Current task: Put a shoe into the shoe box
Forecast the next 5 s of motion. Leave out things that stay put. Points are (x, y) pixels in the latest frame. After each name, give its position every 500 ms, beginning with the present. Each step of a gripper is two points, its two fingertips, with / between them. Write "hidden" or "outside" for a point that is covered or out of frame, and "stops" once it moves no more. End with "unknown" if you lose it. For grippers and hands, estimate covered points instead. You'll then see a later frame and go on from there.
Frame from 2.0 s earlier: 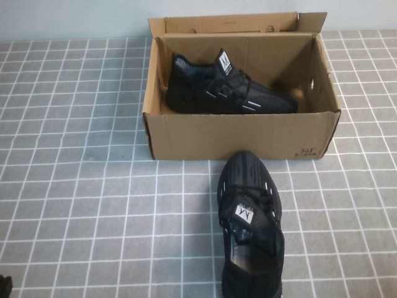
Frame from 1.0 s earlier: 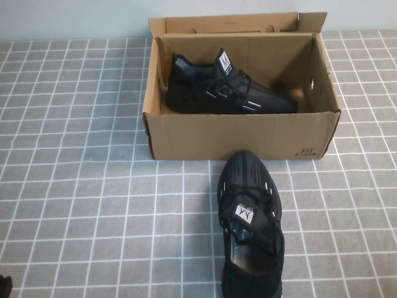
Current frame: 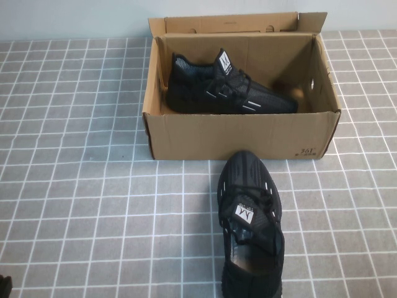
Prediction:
black sneaker: (251, 227) (251, 227) (251, 227) (251, 227) (251, 227) (251, 227) (251, 227) (250, 226) (266, 208) (275, 177) (267, 164)
robot's right gripper: outside outside outside (347, 185)/(347, 185) (236, 238)/(239, 232) (230, 233)/(240, 196) (240, 224)/(250, 190) (251, 214)/(257, 193) (265, 190)/(266, 188) (291, 110)/(292, 107) (274, 111)/(274, 109)

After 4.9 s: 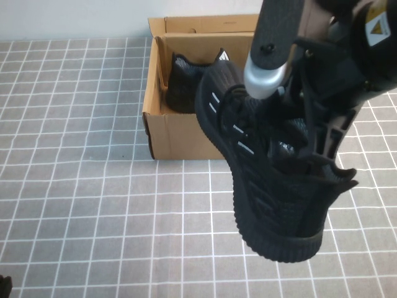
black sneaker: (270, 163) (257, 168) (259, 158) (282, 108) (295, 76) (285, 89) (281, 93) (280, 92) (267, 102) (279, 103) (287, 98)
robot's left gripper: (1, 284)/(1, 284) outside outside (96, 150)/(96, 150) (168, 87)/(168, 87) (173, 53)/(173, 53) (210, 48)/(212, 57) (224, 35)/(231, 66) (229, 35)/(234, 65) (243, 65)/(247, 92) (249, 86)/(251, 105)
robot's right gripper: (277, 109)/(277, 106) (267, 118)/(268, 115) (264, 112)/(265, 110) (290, 65)/(291, 64) (322, 33)/(324, 31) (275, 47)/(275, 46) (274, 48)/(273, 46) (271, 47)/(271, 45) (247, 62)/(247, 60) (251, 70)/(250, 68) (251, 71)/(250, 69)

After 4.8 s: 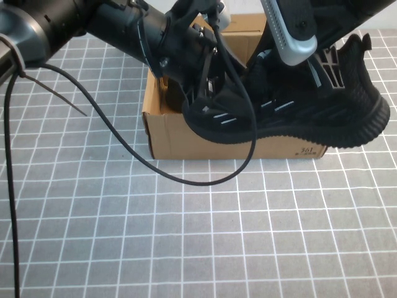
black sneaker: (290, 102) (282, 91) (273, 80) (261, 80) (249, 82) (246, 83) (243, 85) (242, 93) (241, 100) (240, 106) (238, 112)
robot's left gripper: (248, 82)/(251, 109) (251, 95)/(251, 97) (244, 85)/(244, 87) (226, 49)/(226, 51) (228, 75)/(228, 76) (233, 77)/(233, 78) (221, 85)/(221, 86) (224, 89)/(224, 90) (230, 107)/(230, 108) (229, 111)/(229, 112) (231, 107)/(231, 114)
robot's right gripper: (251, 71)/(251, 69) (252, 71)/(251, 68) (282, 64)/(286, 37) outside outside outside outside outside outside (385, 67)/(385, 67) (380, 67)/(380, 67)

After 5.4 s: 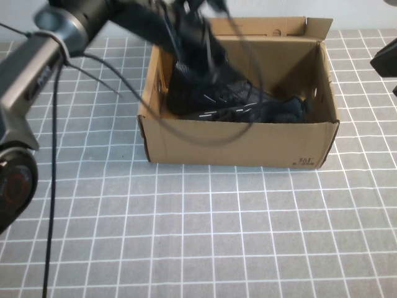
black sneaker: (226, 94) (226, 94) (226, 94) (226, 94) (229, 87) (232, 83) (232, 90) stops
robot's left gripper: (227, 56)/(237, 76) (218, 23)/(237, 33) (217, 56)/(235, 64) (225, 67)/(233, 69) (232, 56)/(233, 56) (233, 38)/(233, 38) (229, 47)/(252, 51) outside outside outside (0, 226)/(0, 226)
robot's right gripper: (379, 66)/(379, 66) (374, 61)/(374, 61) (359, 73)/(359, 73) (354, 74)/(354, 74) (353, 74)/(353, 74) (353, 74)/(353, 74) (352, 74)/(352, 74) outside outside outside outside

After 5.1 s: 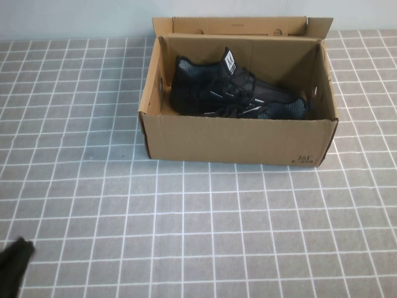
robot's left gripper: (21, 241)/(21, 241) (45, 271)/(45, 271) (45, 272)/(45, 272) (47, 275)/(47, 275) (47, 276)/(47, 276) (47, 276)/(47, 276) (12, 278)/(12, 278) (14, 284)/(14, 284) stops

